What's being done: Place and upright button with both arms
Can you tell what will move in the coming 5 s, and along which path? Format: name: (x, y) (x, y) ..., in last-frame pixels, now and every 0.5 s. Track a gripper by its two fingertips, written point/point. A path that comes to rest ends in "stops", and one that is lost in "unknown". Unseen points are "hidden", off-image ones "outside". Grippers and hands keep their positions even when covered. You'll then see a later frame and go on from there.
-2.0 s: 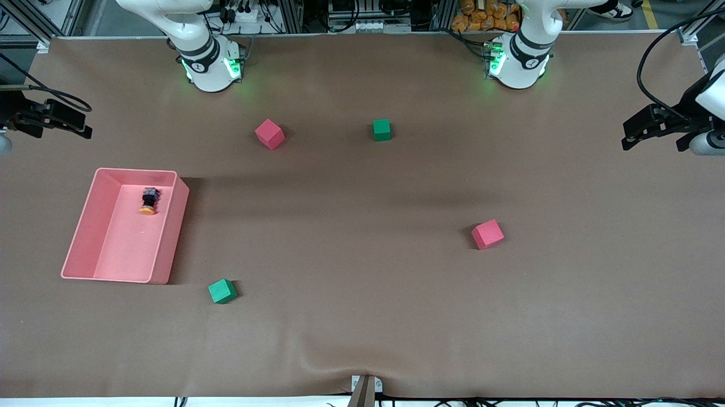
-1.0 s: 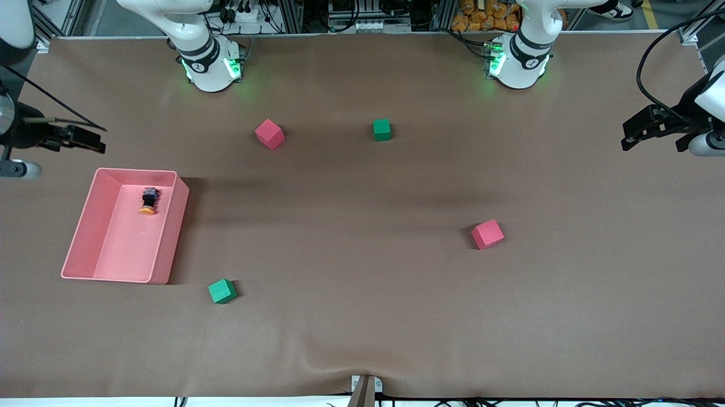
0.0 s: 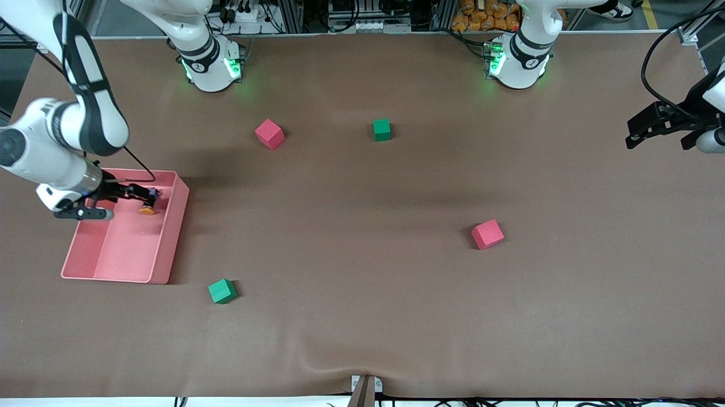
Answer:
black push button with orange cap: (148, 201) (148, 201) (148, 201) (148, 201) (148, 201) (146, 201) (135, 205) (138, 207) (208, 214) (294, 216) (343, 215)
robot's right gripper: (116, 199)/(146, 199) (130, 203)/(158, 204) (130, 199)/(157, 201) (131, 200)/(157, 201) (133, 200)/(157, 201) (141, 201)/(152, 202) (130, 207)/(142, 207) (128, 208)/(141, 206) (200, 216)/(214, 213) (284, 220)/(298, 217) (333, 219)/(346, 217)

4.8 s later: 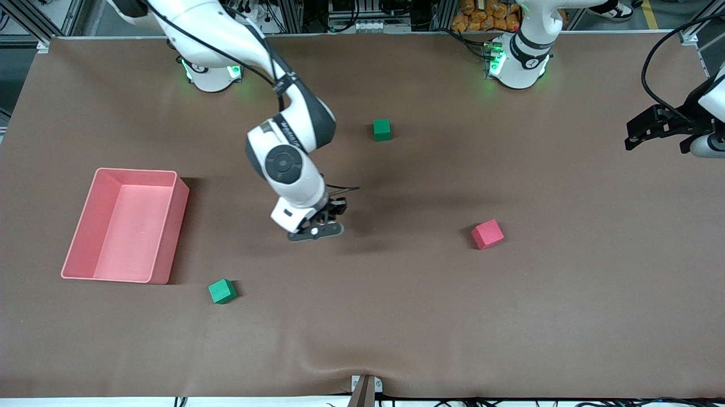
black push button with orange cap: (333, 215) (363, 215) (379, 217) (382, 220) (382, 222) (382, 222) (382, 222) (382, 222) (382, 222) (382, 222) hidden
robot's left gripper: (629, 147)/(680, 149) (625, 149)/(675, 151) (615, 152)/(665, 155) (609, 152)/(659, 156) (588, 157)/(636, 164) (550, 171)/(592, 179) (479, 190)/(517, 195) (433, 207)/(467, 212) (395, 214)/(428, 213) (380, 221)/(411, 219) (365, 219)/(395, 217)
robot's right gripper: (320, 219)/(333, 217) (353, 221)/(365, 219) (373, 219)/(385, 218) (367, 219)/(391, 217) (355, 220)/(385, 220) (309, 225)/(342, 224) (249, 212)/(282, 211) (189, 189)/(223, 191) (121, 178)/(156, 178) (88, 171)/(124, 167) (55, 161)/(97, 156)

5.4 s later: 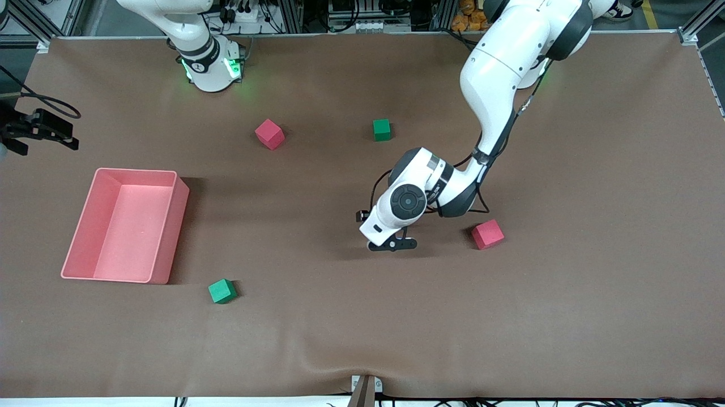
robot's left gripper: (365, 219)/(394, 217) (368, 218)/(394, 217) (374, 217)/(387, 216) (371, 216)/(384, 215) (350, 201)/(363, 198) (339, 193)/(352, 188) (337, 196)/(350, 191) (353, 200)/(365, 195) (355, 199)/(366, 194) (357, 200)/(368, 194) (348, 197)/(371, 187)
robot's right gripper: (29, 151)/(75, 146) (15, 142)/(64, 137) (18, 140)/(67, 138) (26, 136)/(71, 140) (23, 135)/(69, 138) (23, 136)/(69, 139) (21, 135)/(67, 139) (21, 136)/(68, 139) (22, 136)/(68, 139) (25, 139)/(72, 142) (25, 141)/(71, 144)

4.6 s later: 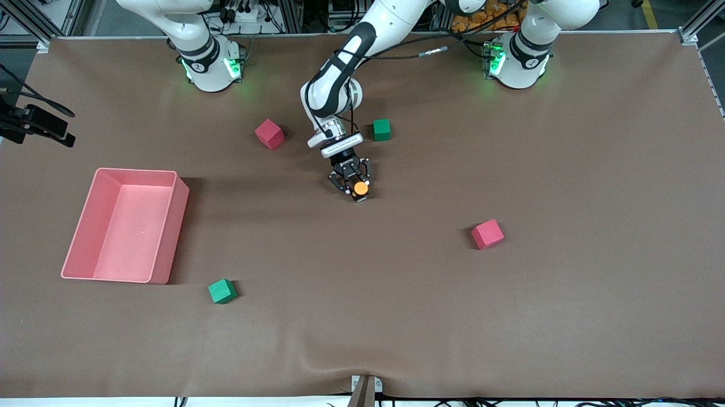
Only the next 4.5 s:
robot's left gripper: (356, 199)/(368, 194) (345, 196)/(370, 185) (329, 177)/(355, 165) (336, 179)/(366, 165) (386, 222)/(423, 208) (453, 247)/(494, 239) (523, 253)/(564, 249) (570, 202)/(615, 199) (593, 147)/(641, 144) (626, 146)/(675, 145)
robot's right gripper: (25, 139)/(71, 142) (28, 144)/(73, 148) (21, 148)/(67, 151) (16, 149)/(63, 153) (7, 146)/(54, 151) (10, 146)/(57, 150) (6, 145)/(53, 150) (1, 142)/(49, 147) outside/(45, 143) (34, 131)/(82, 132)

